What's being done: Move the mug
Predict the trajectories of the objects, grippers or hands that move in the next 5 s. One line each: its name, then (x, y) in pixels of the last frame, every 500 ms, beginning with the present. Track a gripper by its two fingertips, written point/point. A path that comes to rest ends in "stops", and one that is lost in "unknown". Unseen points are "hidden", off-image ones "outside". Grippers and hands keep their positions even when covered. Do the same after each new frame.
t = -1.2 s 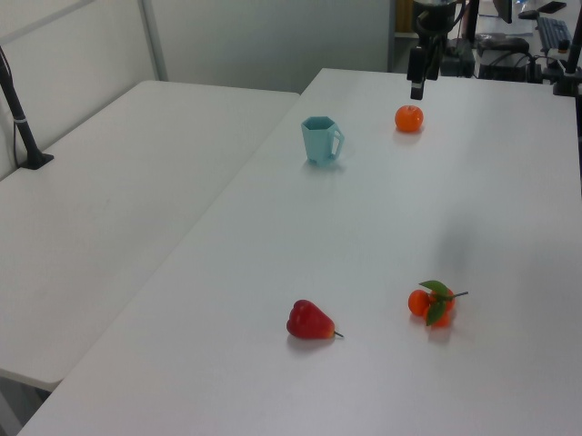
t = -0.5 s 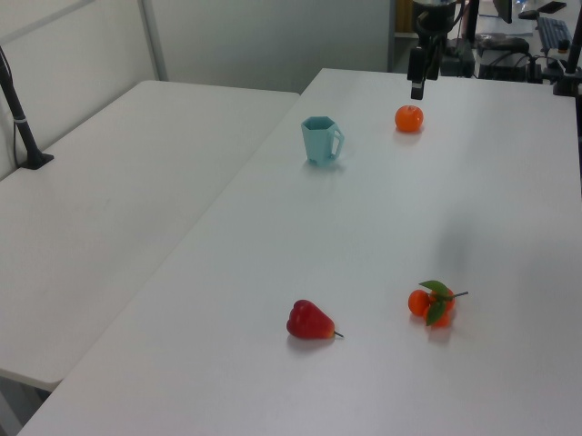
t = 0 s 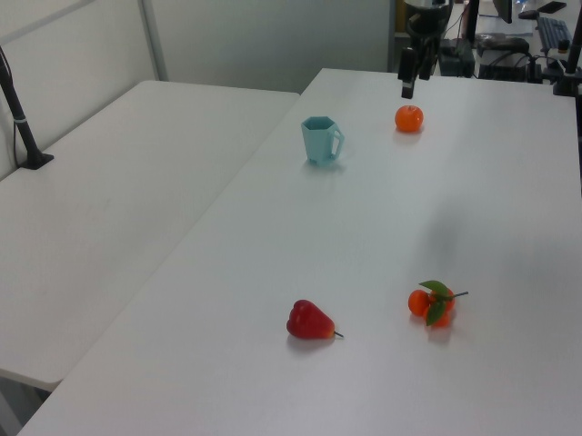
light blue hexagonal mug: (321, 140) (321, 140) (321, 140) (321, 140) (321, 140) (321, 139) (318, 131) (344, 122) (393, 152) (412, 183) (416, 192)
gripper: (422, 79)/(405, 96) (380, 94)/(361, 109) (362, 117)/(343, 132) (350, 136)/(333, 150) (343, 148)/(335, 155) (340, 147)/(333, 152) (337, 139)/(332, 143) (365, 126)/(361, 130) (420, 156)/(417, 160) (438, 183)/(435, 189) (440, 191)/(437, 197)

